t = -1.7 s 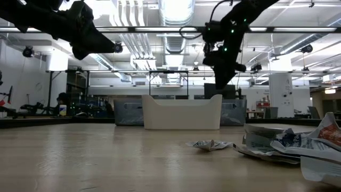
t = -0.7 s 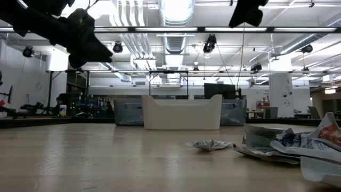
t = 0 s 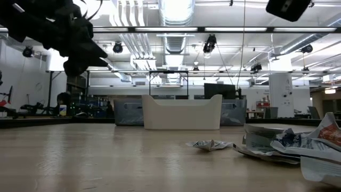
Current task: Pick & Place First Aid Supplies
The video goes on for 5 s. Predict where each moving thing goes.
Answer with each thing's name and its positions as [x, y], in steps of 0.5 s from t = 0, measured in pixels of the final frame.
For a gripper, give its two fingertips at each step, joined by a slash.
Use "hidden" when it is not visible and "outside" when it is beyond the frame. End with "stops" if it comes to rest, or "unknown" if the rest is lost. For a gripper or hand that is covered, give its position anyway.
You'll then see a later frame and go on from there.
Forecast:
orange and white packet: hidden hidden hidden hidden hidden hidden hidden hidden hidden [297, 101] [207, 66]
slim wrapped bandage: [268, 133] [268, 133] [268, 133] [268, 133] [268, 133] [268, 133] [268, 133] [263, 137] [258, 140] stops
robot's right gripper: outside [320, 26]/[319, 27] [340, 72]/[319, 84] outside/[319, 109] outside/[327, 122] outside/[324, 139] [338, 143]/[314, 142] [332, 143]/[320, 142] [331, 141]/[328, 141] [319, 102]/[319, 103] [215, 62]/[215, 62]

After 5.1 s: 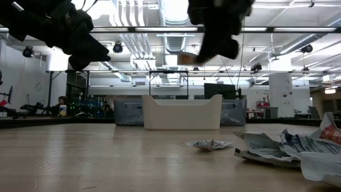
orange and white packet: [189, 59] [176, 81] [179, 94] hidden hidden hidden hidden hidden hidden hidden hidden
robot's left gripper: [109, 57]/[108, 51] [111, 53]/[110, 47] [115, 44]/[114, 38] [115, 44]/[114, 38] [115, 44]/[114, 38] [114, 45]/[114, 38] stops
robot's right gripper: [201, 63]/[201, 63] [181, 81]/[181, 81] [185, 98]/[185, 98] [184, 108]/[185, 108] [183, 101]/[184, 103] [191, 61]/[190, 65] [209, 49]/[205, 55] [212, 81]/[201, 89] [215, 129]/[204, 131] [207, 147]/[201, 146] [220, 150]/[220, 150]

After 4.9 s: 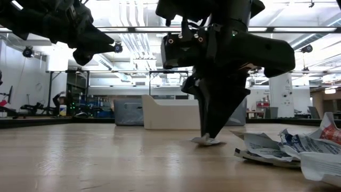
small crumpled white packet: [207, 141] [213, 139] [216, 126] [202, 74] [177, 65] [173, 88] hidden hidden hidden hidden hidden
robot's left gripper: [114, 47]/[113, 40] [114, 47]/[113, 40] [114, 47]/[113, 40] [114, 45]/[112, 39] [113, 43]/[110, 37] [113, 44]/[110, 38] [113, 46]/[111, 40] [109, 48]/[106, 42] [94, 42]/[90, 36] [90, 48]/[86, 42] [85, 53]/[79, 46]
robot's right gripper: [216, 150]/[215, 150] [224, 143]/[224, 143] [221, 124]/[221, 124] [207, 63]/[207, 63] [182, 62]/[182, 62] [178, 84]/[178, 84] [182, 110]/[182, 110] [183, 112]/[183, 112] [182, 112]/[182, 112] [182, 112]/[182, 112] [180, 109]/[183, 109]

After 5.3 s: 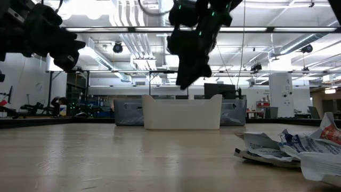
slim wrapped bandage: [258, 140] [258, 140] [258, 140] [258, 140] [253, 142] [256, 140] [261, 135] [188, 44] [169, 52] [173, 77] [175, 93]
crumpled red and white packet: [330, 133] [330, 133] [330, 133] [330, 132] [326, 128] hidden hidden [336, 140] stops
white packet with small print: [267, 147] [267, 147] [267, 147] [267, 147] [263, 147] [270, 148] [283, 148] stops
flat packet with black corner: [269, 158] [269, 158] [269, 158] [268, 158] [267, 158] [272, 159] [279, 159] stops
robot's left gripper: [84, 52]/[78, 46] [82, 62]/[75, 56] [80, 61]/[73, 54] [80, 60]/[72, 54] [80, 60]/[72, 53] [80, 58]/[73, 51] [80, 58]/[73, 51] [82, 53]/[74, 45] [82, 52]/[75, 45] [82, 52]/[75, 45] [86, 55]/[79, 48]
robot's right gripper: [178, 86]/[182, 90] [201, 32]/[200, 42] [238, 77]/[232, 85] [258, 129]/[247, 131] [275, 150]/[265, 150] [273, 155]/[272, 155] [270, 135]/[270, 135] [201, 52]/[201, 52] [179, 53]/[179, 53] [182, 80]/[182, 80] [185, 103]/[185, 103]

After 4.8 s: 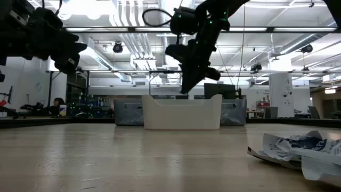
blue and white packet: [312, 146] [312, 146] [312, 146] [312, 146] [312, 146] [312, 146] [312, 146] [310, 145] [309, 143] [307, 142] [304, 145]
white packet with small print: [282, 148] [282, 148] [282, 148] [282, 148] [282, 148] [282, 148] [282, 147] [280, 143] [278, 139] [277, 135] [271, 143]
robot's right gripper: [183, 92]/[183, 92] [187, 113]/[187, 113] [187, 115]/[187, 115] [183, 100]/[186, 102] [204, 55]/[205, 59] [300, 25]/[290, 35] [334, 40]/[311, 57] outside outside outside outside

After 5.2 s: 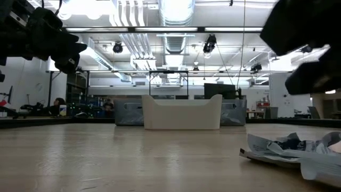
wide tan wrapped bandage: hidden [236, 53] [196, 65] [185, 82] hidden hidden hidden hidden hidden hidden hidden
robot's right gripper: outside [248, 50]/[248, 50] [197, 65]/[197, 65] [191, 79]/[191, 79] [186, 99]/[186, 99] [178, 105]/[178, 105] [181, 109]/[181, 109] [182, 107]/[178, 106] [184, 73]/[181, 74] [213, 48]/[210, 53] [311, 36]/[297, 49]

